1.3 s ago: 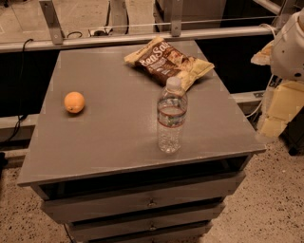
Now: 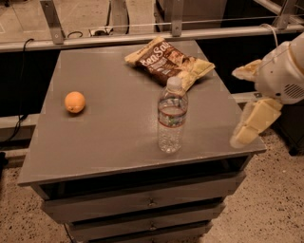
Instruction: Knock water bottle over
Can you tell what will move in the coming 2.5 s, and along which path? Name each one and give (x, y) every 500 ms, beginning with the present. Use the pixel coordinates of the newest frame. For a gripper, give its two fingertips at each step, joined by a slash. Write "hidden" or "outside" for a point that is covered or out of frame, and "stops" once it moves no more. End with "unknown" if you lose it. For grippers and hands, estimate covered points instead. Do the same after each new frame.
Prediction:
clear plastic water bottle: (171, 117) (169, 115) (167, 114) (163, 112) (157, 110) (151, 108)
robot gripper: (234, 144)/(233, 73) (208, 144)/(210, 78) (182, 143)/(187, 82) (163, 141)/(171, 85) (157, 134)/(171, 85) (152, 127)/(170, 85)

